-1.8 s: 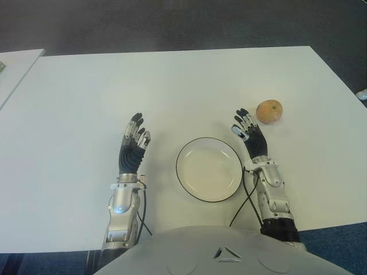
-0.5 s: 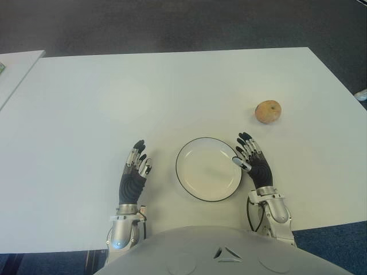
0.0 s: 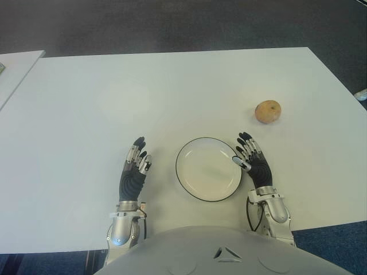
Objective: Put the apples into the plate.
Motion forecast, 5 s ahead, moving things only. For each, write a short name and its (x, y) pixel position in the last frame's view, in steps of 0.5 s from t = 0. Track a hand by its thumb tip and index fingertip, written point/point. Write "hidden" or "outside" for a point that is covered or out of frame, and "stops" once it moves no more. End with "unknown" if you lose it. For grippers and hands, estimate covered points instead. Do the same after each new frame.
left robot hand: (149, 156)/(143, 138) (151, 155)/(144, 138) (152, 154)/(144, 136) (152, 153)/(144, 135) (151, 158)/(143, 139) (149, 164)/(140, 142) (147, 167)/(140, 144) (144, 168)/(138, 144) (143, 168)/(137, 144) (142, 168)/(134, 145) (140, 168)/(131, 146)
right robot hand: (233, 158)/(241, 134) (233, 157)/(240, 133) (244, 128)/(255, 98) (252, 103)/(267, 66) (251, 97)/(262, 52) (248, 97)/(249, 60) (252, 102)/(257, 69) (249, 103)/(256, 72) (247, 105)/(256, 75) (249, 107)/(258, 79) (251, 109)/(260, 82)

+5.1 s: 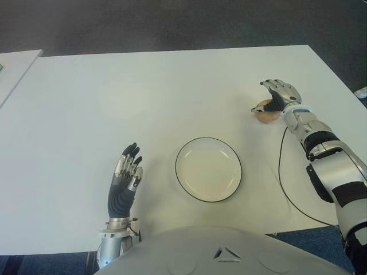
left robot hand: (140, 168)/(131, 146) (140, 168)/(131, 146) (139, 168)/(131, 146) (137, 171)/(130, 148) (136, 175)/(130, 151) (134, 181)/(132, 154) (131, 184)/(131, 155) (129, 184)/(128, 155) (128, 184)/(127, 154) stops
right robot hand: (252, 111)/(261, 83) (253, 113)/(263, 86) (253, 115)/(264, 88) (251, 117)/(263, 91) (249, 118)/(262, 92) (250, 119)/(262, 93) (250, 119)/(263, 93) (250, 120)/(263, 100) stops

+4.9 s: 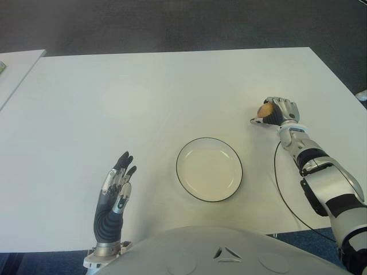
yellow-red apple: (270, 113) (270, 112) (269, 111) (267, 102) (263, 96) (255, 89) (240, 87) (222, 96) (209, 110) (202, 121) (207, 129)
left robot hand: (128, 183)/(127, 152) (126, 183)/(126, 152) (125, 182)/(125, 151) (126, 182)/(126, 151) (128, 182)/(128, 151) (130, 181)/(129, 151) (132, 177)/(132, 148) (134, 172)/(136, 145) (136, 172)/(137, 145) (137, 171)/(138, 146) (139, 171)/(136, 146)
right robot hand: (251, 121)/(264, 102) (251, 121)/(264, 102) (251, 120)/(263, 100) (250, 112)/(261, 91) (246, 108)/(256, 85) (238, 104)/(247, 79) (224, 103)/(231, 75) (208, 113)/(210, 84) (199, 130)/(196, 98) (194, 143)/(187, 109) (201, 152)/(190, 117)

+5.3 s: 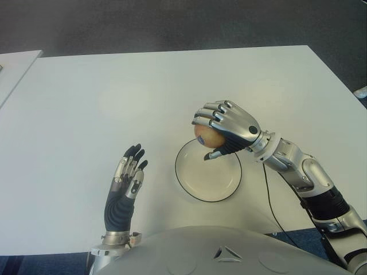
yellow-red apple: (210, 134) (214, 143) (214, 151) (211, 157) (208, 162) (208, 162) (208, 162) (208, 163) stops
left robot hand: (140, 171)/(134, 147) (140, 170)/(132, 146) (138, 169)/(129, 144) (136, 169)/(129, 144) (136, 170)/(131, 146) (136, 170)/(135, 144) (136, 169)/(135, 144) (138, 169)/(136, 143) (140, 168)/(137, 142) (140, 167)/(138, 142) (138, 164)/(136, 139)
right robot hand: (205, 158)/(193, 123) (210, 168)/(196, 132) (211, 176)/(197, 141) (208, 181)/(194, 146) (205, 185)/(192, 152) (204, 184)/(193, 152) (204, 184)/(193, 152) (205, 185)/(190, 150) (205, 187)/(187, 149) (204, 186)/(186, 147) (205, 183)/(186, 142)

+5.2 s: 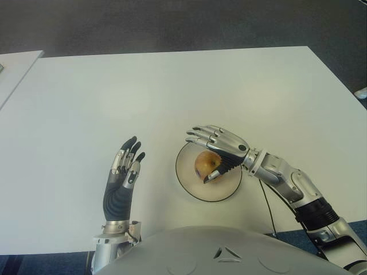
left robot hand: (137, 162)/(135, 137) (134, 158)/(132, 135) (128, 156)/(126, 135) (110, 154)/(108, 133) (91, 150)/(90, 132) (79, 146)/(79, 128) (77, 142)/(77, 125) (78, 137)/(77, 120) (76, 136)/(77, 120) (74, 133)/(74, 117) (73, 135)/(73, 119)
right robot hand: (205, 182)/(186, 140) (197, 173)/(182, 132) (187, 161)/(173, 121) (178, 154)/(168, 115) (170, 150)/(165, 110) (166, 147)/(164, 106) (165, 143)/(167, 103) (175, 137)/(182, 95) (180, 136)/(187, 95) stops

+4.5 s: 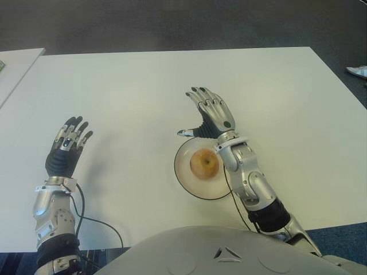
left robot hand: (74, 133)/(74, 117) (73, 135)/(73, 119) (72, 137)/(73, 120) (73, 141)/(74, 124) (74, 147)/(74, 129) (72, 152)/(73, 134) (73, 158)/(73, 139) (73, 164)/(73, 144) (73, 170)/(73, 148) (71, 171)/(72, 149) (67, 172)/(68, 150)
right robot hand: (178, 133)/(186, 93) (178, 135)/(185, 95) (177, 135)/(184, 96) (176, 136)/(183, 96) (176, 138)/(182, 96) (183, 146)/(188, 102) (208, 154)/(219, 113) (239, 156)/(262, 125) (270, 154)/(303, 136) (263, 161)/(296, 144) (256, 165)/(288, 149)

